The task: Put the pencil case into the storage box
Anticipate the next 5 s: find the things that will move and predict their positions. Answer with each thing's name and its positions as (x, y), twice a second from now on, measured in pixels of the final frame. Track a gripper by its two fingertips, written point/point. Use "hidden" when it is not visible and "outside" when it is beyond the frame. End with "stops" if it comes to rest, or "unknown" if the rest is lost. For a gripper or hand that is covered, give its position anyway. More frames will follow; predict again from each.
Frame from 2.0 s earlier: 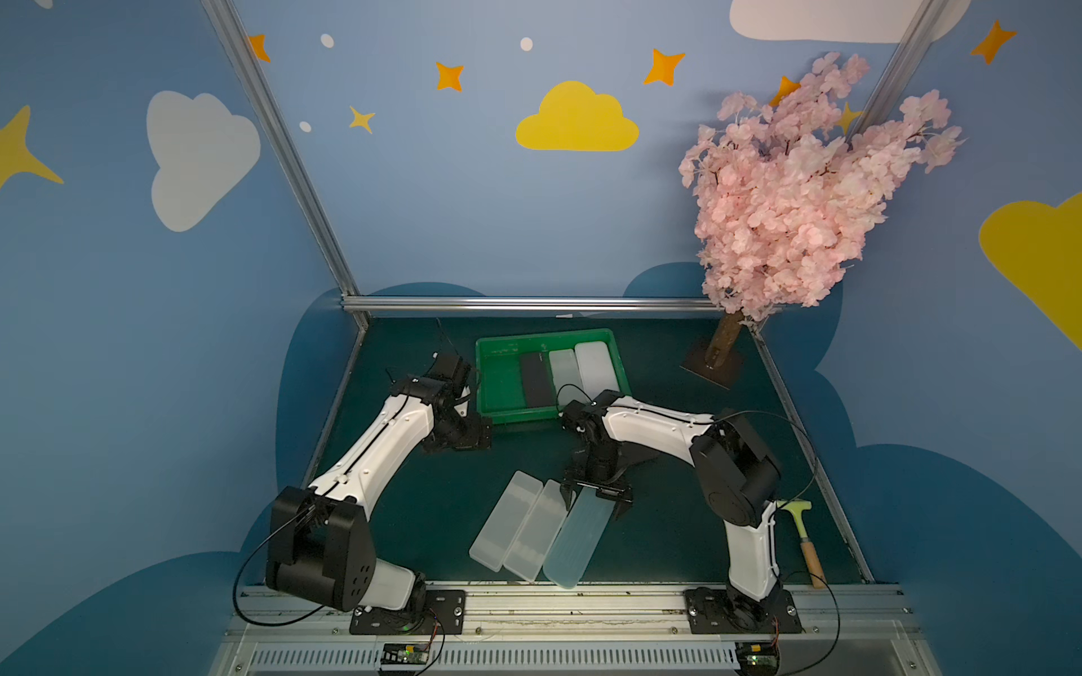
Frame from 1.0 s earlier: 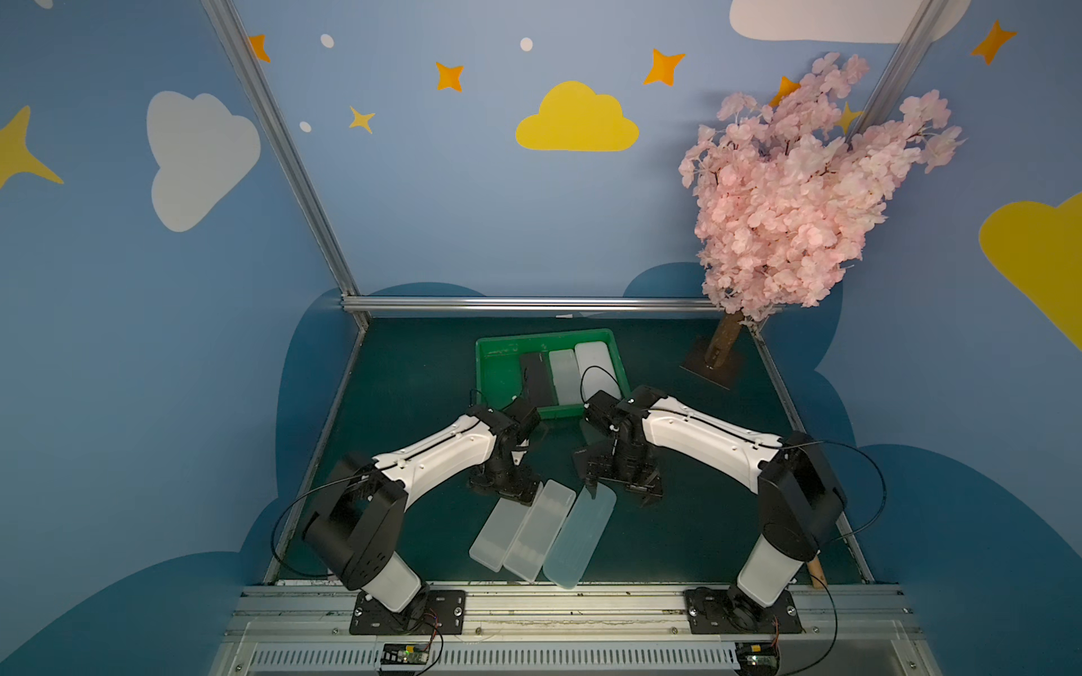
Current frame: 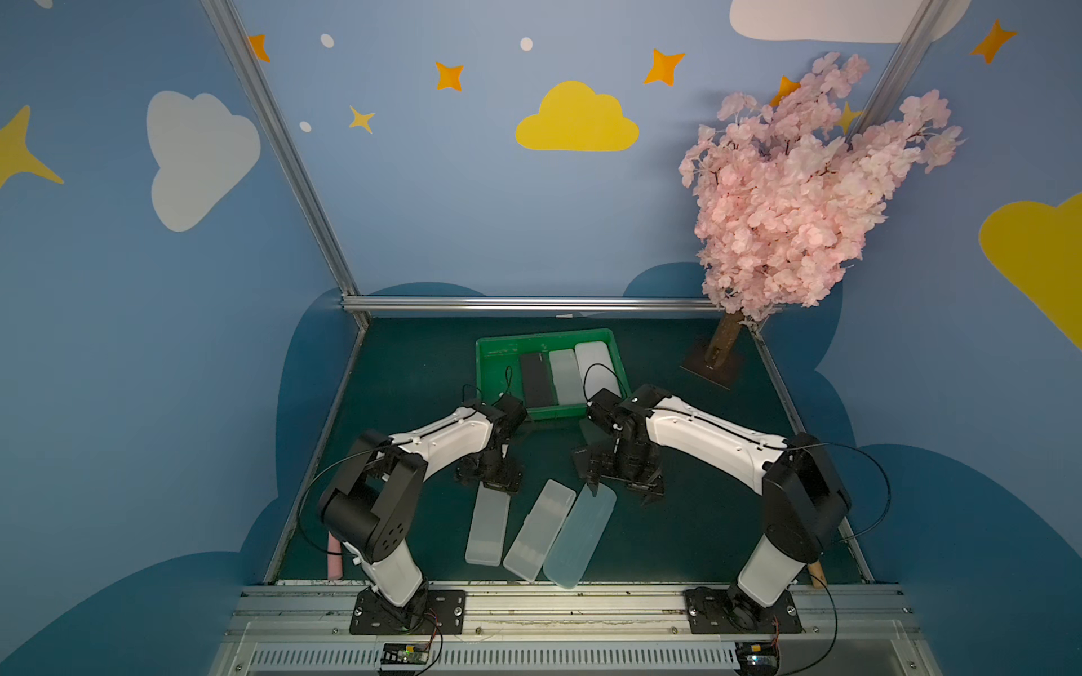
frosted white pencil case: (489, 517) (489, 517) (480, 500) (489, 394) (510, 363) (503, 376) stops
robot's left gripper: (474, 483)/(511, 493) (477, 501)/(513, 507) (471, 476)/(499, 480) (475, 374)/(502, 373) (499, 342)/(523, 342) (492, 364)/(515, 365) (486, 374)/(510, 372) (487, 375)/(515, 372) (481, 361)/(515, 357) (454, 396)/(490, 391) (450, 400)/(486, 394)
robot's right gripper: (596, 493)/(641, 502) (595, 492)/(639, 501) (597, 488)/(641, 497) (602, 482)/(646, 491) (598, 477)/(640, 486) (599, 474)/(641, 483) (599, 475)/(641, 485) (598, 476)/(640, 484) (589, 487)/(632, 500) (582, 512)/(626, 522) (574, 511)/(616, 519)

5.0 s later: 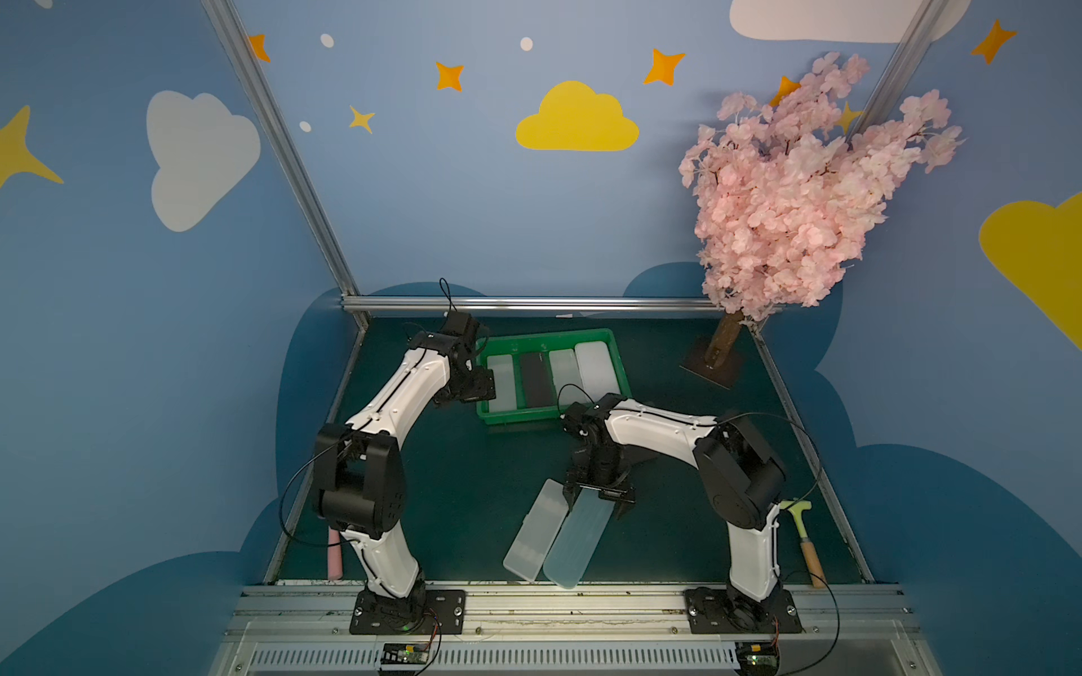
frosted white pencil case: (538, 529) (536, 529) (536, 529) (536, 529) (536, 529) (536, 529) (538, 529) (519, 516) (500, 496) (495, 439) (504, 379)
robot's left gripper: (450, 400)/(486, 394) (445, 403)/(481, 397) (445, 406)/(481, 401) (482, 438)/(518, 443) (510, 493)/(548, 507) (524, 500)/(559, 519) (529, 496)/(562, 516) (527, 491)/(552, 506) (492, 463)/(520, 471) (486, 403)/(516, 408) (492, 350)/(519, 353)
robot's right gripper: (574, 511)/(616, 519) (572, 507)/(614, 517) (578, 506)/(620, 517) (582, 492)/(626, 497) (607, 491)/(651, 500) (613, 482)/(657, 494) (614, 474)/(656, 492) (614, 483)/(650, 508) (586, 484)/(625, 506) (582, 483)/(621, 502) (586, 478)/(625, 496)

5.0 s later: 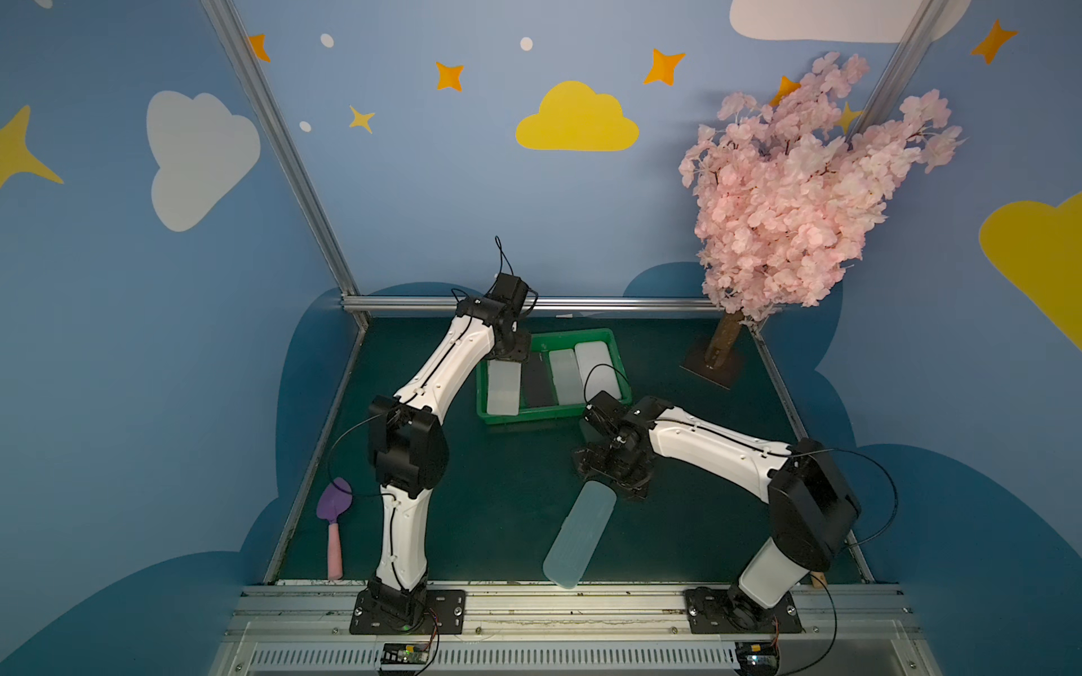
robot's left gripper: (492, 350)/(519, 353) (491, 342)/(516, 344) (489, 360)/(514, 361) (488, 363)/(512, 363) (489, 368)/(514, 368) (486, 373)/(516, 373) (483, 344)/(519, 344) (452, 365)/(492, 363) (442, 366)/(483, 362) stops
robot's right gripper: (586, 478)/(625, 496) (591, 472)/(630, 489) (594, 471)/(633, 488) (594, 467)/(633, 484) (592, 458)/(629, 477) (591, 460)/(628, 478) (586, 474)/(626, 495) (575, 502)/(613, 527) (567, 513)/(604, 537) stops

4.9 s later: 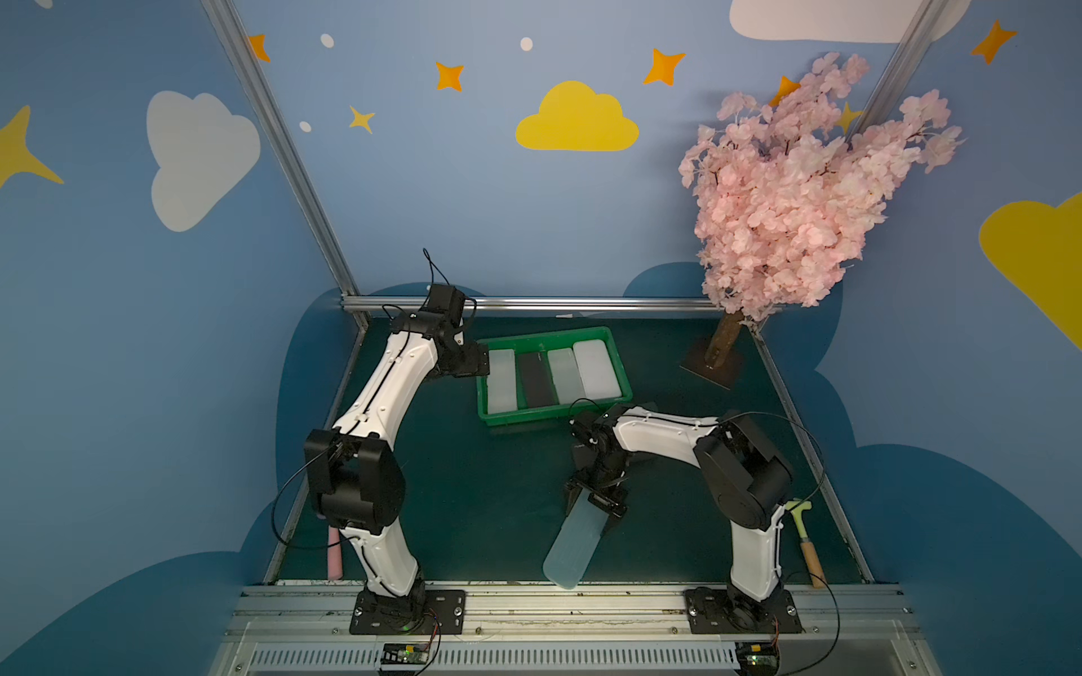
light blue pencil case: (580, 534) (580, 534) (586, 536) (589, 522) (596, 489) (600, 402) (577, 354) (554, 353) (549, 358) stops
robot's left gripper: (441, 371)/(481, 368) (440, 376)/(481, 372) (440, 379)/(480, 375) (440, 381)/(480, 378) (438, 382)/(479, 379) (429, 381)/(471, 378) (428, 388)/(470, 385) (428, 395)/(470, 392) (428, 402)/(470, 400) stops
robot's right gripper: (571, 513)/(603, 534) (576, 509)/(616, 524) (581, 508)/(615, 519) (580, 498)/(613, 507) (578, 458)/(614, 458) (586, 370)/(618, 370) (568, 321)/(598, 324) (546, 328)/(574, 332) (537, 344)/(565, 344) stops

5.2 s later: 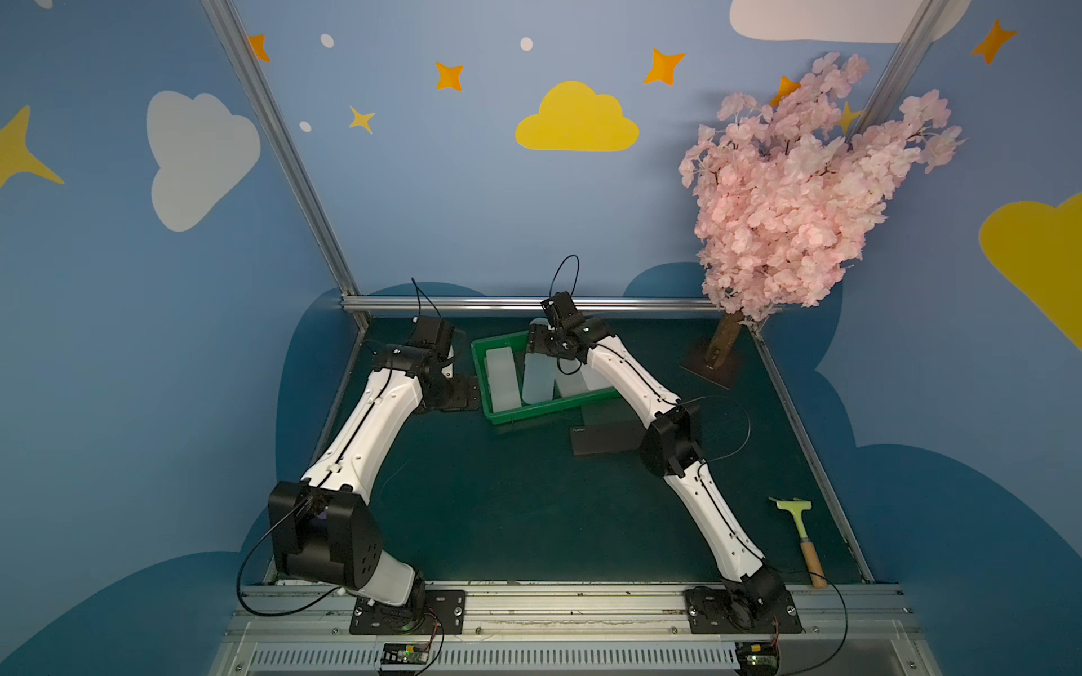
robot's left gripper: (430, 403)/(472, 401) (430, 404)/(472, 401) (430, 404)/(472, 401) (431, 404)/(473, 401) (447, 402)/(488, 402) (536, 425)/(567, 440) (582, 427)/(609, 451) (580, 424)/(605, 448) (592, 445)/(613, 470) (598, 443)/(620, 472) (606, 446)/(624, 469)
robot's right gripper: (528, 342)/(553, 346) (527, 347)/(552, 353) (527, 357)/(554, 363) (516, 379)/(548, 381) (530, 368)/(566, 367) (612, 385)/(652, 393) (661, 404)/(703, 419) (681, 413)/(722, 431) (679, 420)/(720, 439) stops

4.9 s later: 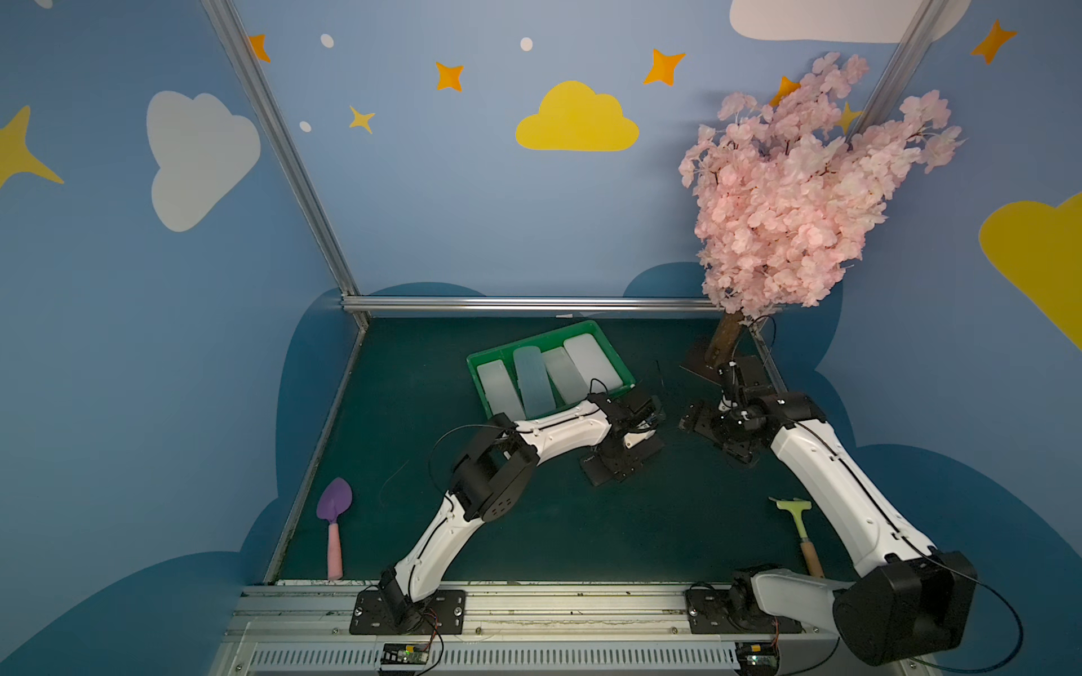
black pencil case: (622, 456) (597, 428) (564, 348) (565, 357) (571, 371) (560, 375) stops
robot's left gripper: (606, 445)/(626, 472) (584, 423)/(603, 444) (547, 339)/(574, 340) (554, 355)/(578, 349) (556, 373)/(580, 369) (546, 376)/(575, 371) (558, 352)/(593, 347) (536, 346)/(576, 342) (476, 356)/(517, 349) (460, 361)/(501, 352) (453, 365)/(494, 355)
robot's right gripper: (684, 422)/(724, 444) (684, 422)/(725, 442) (675, 419)/(713, 439) (669, 420)/(706, 441) (667, 423)/(704, 445) (663, 426)/(699, 447) (659, 419)/(694, 444) (652, 399)/(682, 426) (646, 387)/(669, 416) (638, 394)/(658, 421) (636, 393)/(655, 421)

